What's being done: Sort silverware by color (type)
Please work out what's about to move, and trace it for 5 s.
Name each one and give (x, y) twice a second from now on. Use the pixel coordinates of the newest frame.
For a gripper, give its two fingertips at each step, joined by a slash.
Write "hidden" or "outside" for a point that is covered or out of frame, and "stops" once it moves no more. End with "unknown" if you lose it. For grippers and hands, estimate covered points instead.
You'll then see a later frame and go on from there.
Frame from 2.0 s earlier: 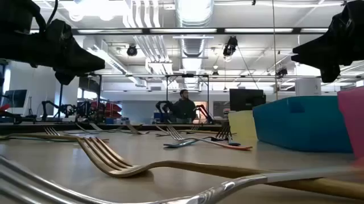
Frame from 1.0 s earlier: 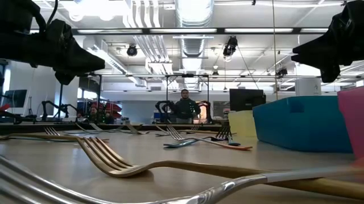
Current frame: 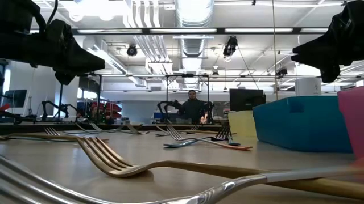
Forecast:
robot's left gripper: (104, 66)/(104, 63) (104, 66)/(104, 63) (104, 66)/(104, 63) (104, 66)/(104, 63) (104, 66)/(104, 63) (104, 64)/(104, 61) (105, 56)/(106, 52) (108, 60)/(109, 55) (112, 55)/(112, 49) (56, 78)/(53, 75) (65, 102)/(62, 99)
robot's right gripper: (293, 61)/(291, 65) (293, 61)/(291, 65) (291, 54)/(290, 59) (290, 58)/(291, 62) (290, 55)/(291, 60) (290, 54)/(291, 60) (290, 55)/(292, 61) (283, 16)/(284, 24) (272, 21)/(275, 27) (266, 35)/(272, 40) (283, 56)/(288, 57)

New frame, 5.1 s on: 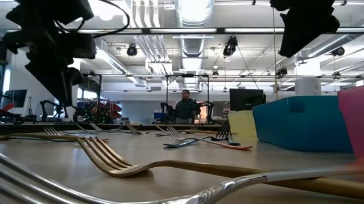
silver fork with red handle: (208, 141) (208, 141) (208, 141) (208, 141) (208, 141) (208, 141) (211, 141) (223, 119) (237, 92) (246, 76) hidden
robot's left gripper: (67, 106)/(63, 104) (81, 99)/(78, 97) (66, 94)/(61, 92) (65, 88)/(60, 85) (63, 86)/(59, 83) (62, 83)/(58, 81) (62, 83)/(58, 81) (62, 83)/(58, 81) (63, 84)/(58, 81) (81, 78)/(78, 75) (114, 69)/(114, 66)
robot's right gripper: (283, 55)/(287, 57) (261, 71)/(266, 73) (220, 84)/(233, 89) (198, 116)/(214, 119) (196, 122)/(210, 125) (204, 155)/(217, 154) (214, 158)/(216, 158) (174, 100)/(175, 100) (230, 66)/(230, 66) (268, 95)/(268, 95) (277, 108)/(278, 107)

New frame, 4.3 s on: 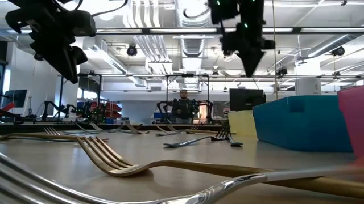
robot's left gripper: (73, 82)/(70, 80) (104, 67)/(102, 64) (112, 79)/(113, 77) (100, 84)/(101, 82) (99, 85)/(100, 82) (102, 85)/(103, 83) (109, 80)/(111, 79) (119, 73)/(121, 72) (121, 72)/(123, 70) (122, 70)/(125, 68) (123, 70)/(125, 67)
robot's right gripper: (251, 79)/(251, 79) (280, 107)/(280, 107) (268, 111)/(268, 110) (274, 115)/(274, 115) (275, 118)/(275, 118) (266, 107)/(266, 107) (243, 86)/(243, 86) (230, 76)/(230, 77) (223, 72)/(224, 73) (210, 67)/(215, 74) (209, 77)/(213, 83)

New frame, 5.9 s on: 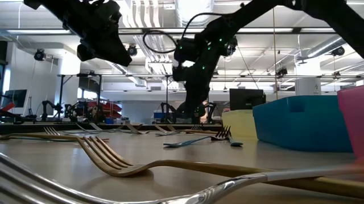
gold fork: (188, 131) (188, 131) (188, 131) (196, 103) (205, 75) (247, 69) (288, 75) (310, 89) hidden hidden hidden
robot's left gripper: (128, 65)/(130, 62) (128, 64)/(131, 61) (128, 64)/(131, 61) (128, 64)/(131, 61) (127, 64)/(129, 62) (123, 66)/(124, 64) (121, 67)/(122, 64) (119, 66)/(121, 62) (123, 62)/(125, 57) (119, 65)/(121, 59) (102, 55)/(103, 49)
robot's right gripper: (187, 114)/(188, 115) (191, 130)/(192, 128) (193, 134)/(194, 134) (193, 120)/(193, 120) (207, 72)/(207, 72) (261, 61)/(261, 61) (278, 79)/(278, 80) (320, 90)/(319, 91) (313, 77)/(311, 84) (245, 74)/(239, 77) (223, 120)/(215, 119)

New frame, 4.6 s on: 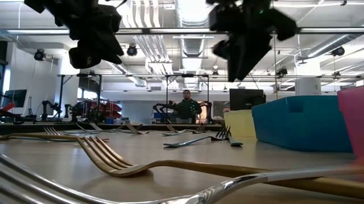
glossy black fork: (199, 139) (199, 139) (197, 136) (185, 122) (194, 80) (271, 27) (337, 54) hidden hidden hidden hidden
glossy black fork: (229, 138) (229, 138) (231, 138) (240, 139) (243, 139) stops
robot's left gripper: (119, 62)/(120, 56) (97, 55)/(97, 49) (92, 47)/(92, 41) (91, 53)/(91, 48) (91, 53)/(92, 48) (106, 34)/(107, 28) (104, 20)/(104, 11) outside (9, 53)/(3, 44) (20, 105)/(10, 105) (22, 121)/(12, 122)
robot's right gripper: (237, 82)/(230, 84) (220, 124)/(213, 123) (213, 147)/(208, 146) (208, 141)/(207, 141) (198, 79)/(198, 79) (323, 36)/(323, 37) outside outside outside outside outside

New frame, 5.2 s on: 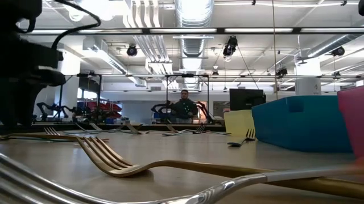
gold fork: (35, 136) (41, 135) (38, 135) (64, 75) (95, 17) (107, 3) (118, 2) (128, 1) (142, 6) (183, 21) (260, 50)
robot's left gripper: (23, 128)/(14, 130) (38, 138)/(31, 141) (26, 142)/(26, 142) (53, 91)/(52, 90) outside outside outside outside outside outside outside
robot's right gripper: outside outside outside outside (216, 4)/(223, 10) outside outside outside outside outside (294, 39)/(295, 39)

